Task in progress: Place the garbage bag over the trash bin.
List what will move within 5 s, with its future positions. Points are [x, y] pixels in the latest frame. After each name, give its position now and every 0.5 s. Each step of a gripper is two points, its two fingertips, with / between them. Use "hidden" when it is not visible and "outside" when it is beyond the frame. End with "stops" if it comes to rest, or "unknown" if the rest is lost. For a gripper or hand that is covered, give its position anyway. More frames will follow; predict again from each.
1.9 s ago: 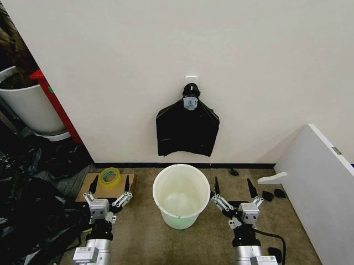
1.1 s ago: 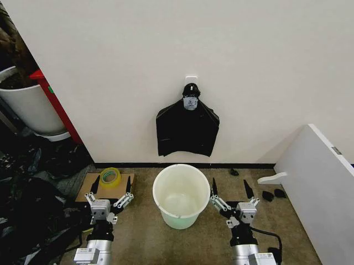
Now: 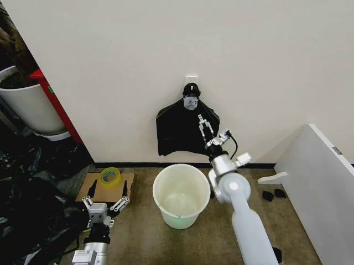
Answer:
black garbage bag: [188, 125] [188, 125] [188, 125] [188, 124] [188, 125] [186, 130] [186, 149] [185, 191] [187, 190] [188, 188] [187, 187]
robot's left gripper: [98, 182]/[125, 182] [93, 182]/[121, 182] [92, 182]/[120, 181] [91, 181]/[119, 181] [94, 181]/[122, 181] [98, 181]/[125, 181] [100, 180]/[127, 180] [101, 181]/[127, 180] [125, 171]/[151, 178] [147, 178]/[167, 195] [146, 177]/[166, 192]
robot's right gripper: [201, 123]/[197, 112] [195, 115]/[191, 104] [195, 106]/[191, 99] [192, 103]/[191, 101] [191, 117]/[191, 117] [187, 152]/[187, 152] [187, 190]/[187, 190] [188, 191]/[188, 191] [187, 188]/[187, 188] [185, 181]/[184, 181] [181, 181]/[181, 181]

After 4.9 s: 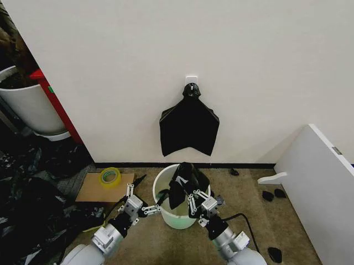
black garbage bag: [188, 187] [186, 187] [187, 186] [187, 185] [184, 182] [180, 178] [173, 168] [163, 169] [160, 171] [164, 169] [162, 166]
robot's left gripper: [146, 178]/[165, 193] [149, 174]/[168, 188] [157, 178]/[174, 191] [169, 178]/[175, 184] [174, 179]/[174, 179] [161, 147]/[161, 147] [143, 131]/[143, 131] [134, 125]/[134, 125] [148, 132]/[148, 132] [151, 133]/[151, 133] [149, 128]/[149, 128]
robot's right gripper: [182, 181]/[182, 181] [181, 182]/[181, 182] [180, 183]/[180, 183] [181, 184]/[181, 184] [180, 187]/[180, 187] [177, 217]/[177, 217] [181, 227]/[181, 227] [187, 230]/[187, 230] [184, 223]/[179, 230] [191, 209]/[174, 234] [218, 203]/[198, 222]

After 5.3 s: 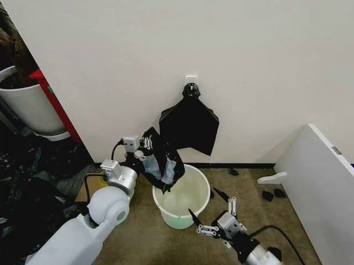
black garbage bag: [157, 162] [165, 157] [165, 163] [167, 165] [169, 168] [171, 173] [174, 176] stops
robot's left gripper: [150, 129]/[151, 129] [150, 122]/[150, 122] [153, 124]/[153, 124] [155, 126]/[155, 126] [154, 127]/[155, 127] [145, 124]/[158, 125] [137, 137]/[162, 143] [133, 178]/[157, 182] [135, 177]/[155, 178] [146, 178]/[162, 179] [153, 180]/[158, 180]
robot's right gripper: [214, 192]/[193, 211] [200, 176]/[182, 197] [191, 174]/[178, 189] [184, 181]/[181, 184] [186, 176]/[186, 176] [190, 171]/[190, 171] [195, 171]/[195, 171] [196, 175]/[196, 175] [192, 176]/[191, 176] stops

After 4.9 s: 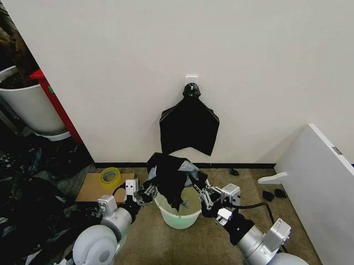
black garbage bag: [175, 177] [174, 177] [174, 176] [182, 171] [188, 166] [188, 173] [186, 183] [186, 190] [188, 193] [189, 197] [185, 200]
robot's left gripper: [152, 180]/[159, 180] [154, 178]/[154, 178] [161, 167]/[161, 167] [163, 173]/[163, 173] [168, 165]/[168, 165] [173, 169]/[173, 169] [175, 179]/[175, 179] [164, 177]/[165, 177] [168, 189]/[168, 189] [156, 201]/[156, 201] [142, 208]/[142, 208]
robot's right gripper: [190, 176]/[190, 176] [190, 177]/[190, 177] [196, 181]/[196, 181] [219, 159]/[219, 159] [236, 140]/[236, 140] [218, 157]/[218, 157] [209, 171]/[209, 171] [206, 182]/[206, 182] [213, 186]/[213, 186] [226, 209]/[226, 209] [224, 209]/[224, 209]

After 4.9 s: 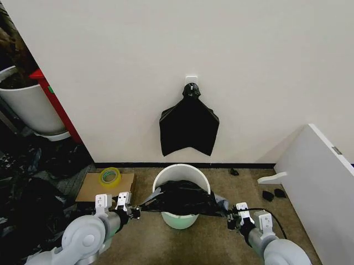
robot's left gripper: [143, 207]/[144, 207] [143, 209]/[143, 209] [141, 218]/[141, 218] [139, 210]/[139, 210] [140, 200]/[141, 199] [131, 202]/[144, 199] [118, 191]/[139, 187] [111, 177]/[135, 178] [114, 189]/[140, 193] [111, 194]/[137, 197] [112, 194]/[138, 197]
robot's right gripper: [224, 211]/[224, 211] [226, 212]/[226, 212] [226, 224]/[226, 224] [222, 220]/[222, 220] [218, 216]/[217, 216] [227, 222]/[214, 226] [231, 209]/[209, 218] [228, 193]/[212, 205] [204, 159]/[192, 169] [192, 165]/[184, 173] [188, 168]/[185, 170]

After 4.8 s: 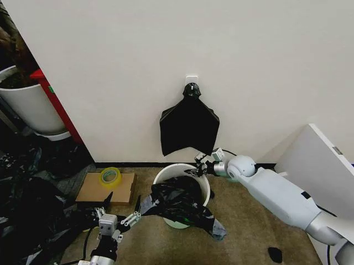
black garbage bag: [181, 205] [182, 201] [184, 198] [179, 198] [175, 198] [177, 193] [176, 191] [177, 191] [176, 191] [176, 191] [173, 191]
pale green trash bin: [181, 195] [187, 194] [193, 192] [188, 196] [184, 198] [184, 194] stops
robot's left gripper: [113, 194]/[139, 197] [111, 194]/[137, 196] [111, 191]/[136, 192] [111, 187]/[137, 188] [109, 188]/[135, 189] [111, 188]/[136, 189] stops
robot's right gripper: [189, 167]/[185, 171] [189, 168]/[189, 168] [208, 170]/[207, 170] [210, 178]/[210, 178] [207, 186]/[206, 185] [206, 182]/[206, 182] [211, 183]/[205, 182] [212, 181]/[193, 184] [198, 188]/[182, 190] [187, 190]/[184, 190] [180, 183]/[180, 183]

